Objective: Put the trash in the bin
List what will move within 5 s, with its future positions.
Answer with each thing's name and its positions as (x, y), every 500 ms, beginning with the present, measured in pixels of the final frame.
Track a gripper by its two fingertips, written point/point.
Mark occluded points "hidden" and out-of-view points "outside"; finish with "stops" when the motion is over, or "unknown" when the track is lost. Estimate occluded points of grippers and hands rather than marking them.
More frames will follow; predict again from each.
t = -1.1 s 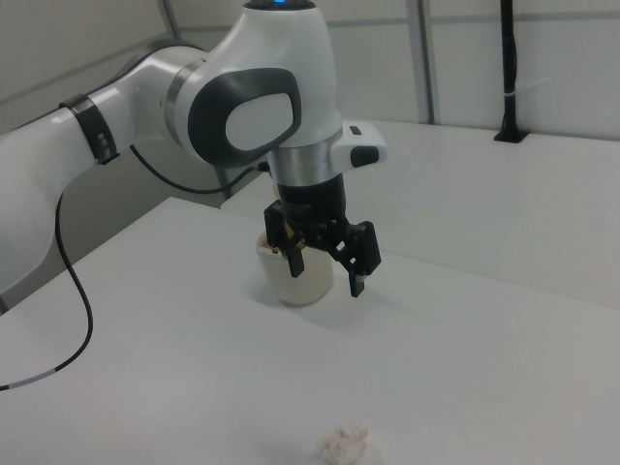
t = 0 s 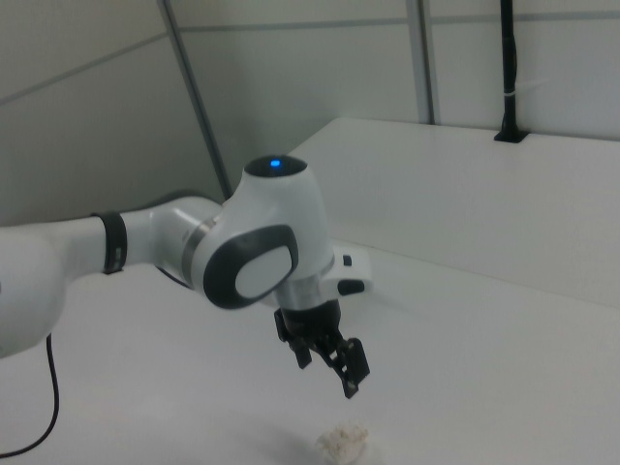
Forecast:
crumpled white paper ball: (343, 444) (343, 444) (343, 444) (343, 443) (342, 439) (346, 375) (329, 322) (305, 276) (282, 230) hidden hidden
gripper: (351, 392)/(308, 365) (355, 431)/(321, 403) (352, 442)/(321, 413) (370, 458)/(338, 431) (368, 449)/(352, 436) (376, 393)/(370, 388) (320, 284)/(316, 279) (294, 242)/(291, 237) (300, 233)/(297, 228) (303, 240)/(291, 221) (300, 250)/(284, 224)

